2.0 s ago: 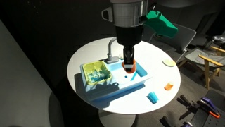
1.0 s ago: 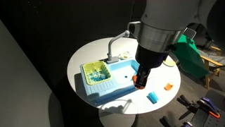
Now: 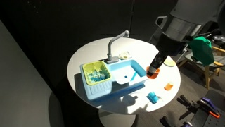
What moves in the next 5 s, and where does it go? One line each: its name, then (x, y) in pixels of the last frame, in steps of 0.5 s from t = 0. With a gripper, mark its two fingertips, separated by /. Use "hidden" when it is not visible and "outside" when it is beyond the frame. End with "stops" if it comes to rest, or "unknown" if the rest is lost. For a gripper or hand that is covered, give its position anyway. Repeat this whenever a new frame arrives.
orange teacup: (153, 72) (160, 68) (167, 64) (174, 60) (176, 57) (178, 56) (177, 56) (177, 53) (176, 49) (174, 47) (172, 46)
gripper: (150, 74)/(150, 75) (159, 73)/(159, 74) (168, 66)/(167, 66) (171, 61)/(170, 62) (174, 57)/(173, 58) (174, 57)/(173, 57) (173, 57)/(173, 58) (173, 54)/(173, 54) (173, 49)/(172, 49) (170, 46)/(170, 46) (169, 45)/(168, 45)

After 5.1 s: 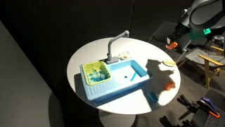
orange teacup: (172, 46) (170, 49) (170, 52) (173, 56) (175, 59) (175, 58) (176, 57) (176, 57) (174, 59) (173, 59) (171, 60)
gripper: (168, 45)/(167, 46) (166, 48)/(165, 49) (165, 51)/(165, 51) (169, 55)/(168, 55) (171, 57)/(170, 57) (171, 56)/(171, 56) (172, 55)/(172, 55) (171, 56)/(171, 56) (171, 57)/(170, 57) (169, 58)/(169, 58) (167, 59)/(167, 59)

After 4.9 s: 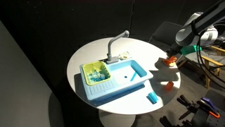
gripper: (168, 59)/(167, 59) (167, 60)/(166, 60) (167, 60)/(166, 60) (169, 59)/(164, 60) (171, 58)/(162, 60) (169, 56)/(160, 58) (168, 56)/(160, 59) (170, 57)/(161, 59) (179, 58)/(168, 61) (177, 50)/(167, 56) (170, 47)/(161, 54)

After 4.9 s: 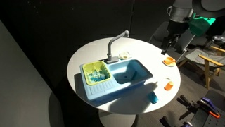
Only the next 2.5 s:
gripper: (172, 47)/(164, 54) (164, 48)/(154, 54) (164, 51)/(152, 55) (167, 51)/(154, 55) stops

